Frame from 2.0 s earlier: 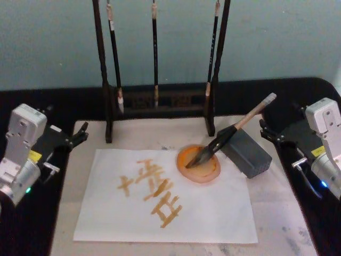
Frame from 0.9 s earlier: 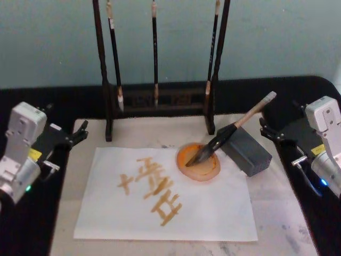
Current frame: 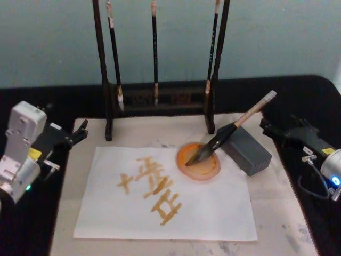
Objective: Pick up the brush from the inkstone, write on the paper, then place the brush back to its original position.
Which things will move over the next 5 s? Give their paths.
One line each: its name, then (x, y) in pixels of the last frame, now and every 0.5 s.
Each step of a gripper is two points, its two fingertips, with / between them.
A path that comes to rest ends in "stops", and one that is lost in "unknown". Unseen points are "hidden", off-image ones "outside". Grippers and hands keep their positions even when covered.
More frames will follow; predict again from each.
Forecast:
large calligraphy brush with wooden handle: (229, 132) (229, 132) (229, 132) (229, 132) (229, 132) (229, 132) (230, 130) (230, 118) (215, 109) (193, 111) (167, 123)
robot's right gripper: (264, 121)/(290, 116) (269, 106)/(285, 115) (259, 93)/(271, 106) (255, 89)/(267, 103) (256, 90)/(266, 101) (260, 94)/(264, 98) (262, 94)/(264, 97) (261, 79)/(263, 82) (243, 56)/(247, 56) (200, 67)/(205, 64) (163, 81)/(168, 77)

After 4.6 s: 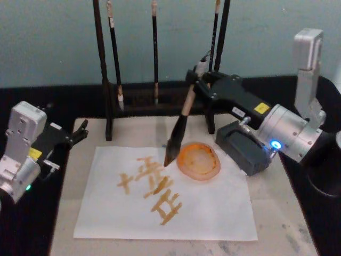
large calligraphy brush with wooden handle: (185, 114) (160, 126) (152, 135) (159, 132) (166, 129) (167, 126) (165, 121) (166, 114) (166, 114) (170, 107) (189, 99)
robot's right gripper: (189, 71)/(194, 68) (156, 86)/(161, 81) (148, 93)/(152, 89) (156, 91)/(161, 87) (164, 87)/(169, 83) (166, 85)/(171, 82) (164, 76)/(169, 72) (166, 71)/(171, 67) (166, 71)/(171, 68) (168, 67)/(173, 64) (209, 41)/(214, 39)

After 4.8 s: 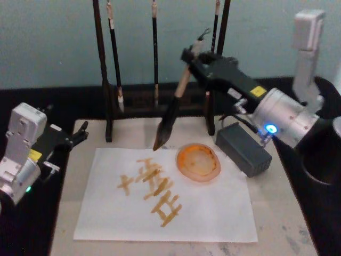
large calligraphy brush with wooden handle: (177, 97) (205, 104) (233, 111) (237, 117) (230, 125) (229, 129) (230, 131) stops
robot's right gripper: (188, 47)/(194, 44) (243, 49)/(248, 50) (282, 72)/(284, 75) (274, 82)/(276, 86) (263, 92)/(265, 95) (263, 97)/(265, 101) (264, 97)/(266, 100) (263, 94)/(267, 102) (260, 89)/(269, 106) (259, 88)/(271, 108) (264, 91)/(277, 112)

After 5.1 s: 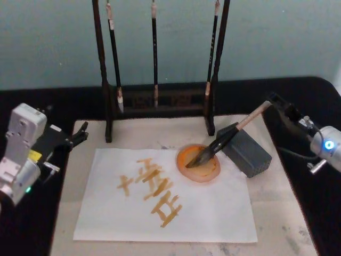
robot's right gripper: (268, 93)/(281, 114) (269, 82)/(299, 85) (241, 100)/(275, 86) (240, 126)/(273, 113) (245, 130)/(278, 119) stops

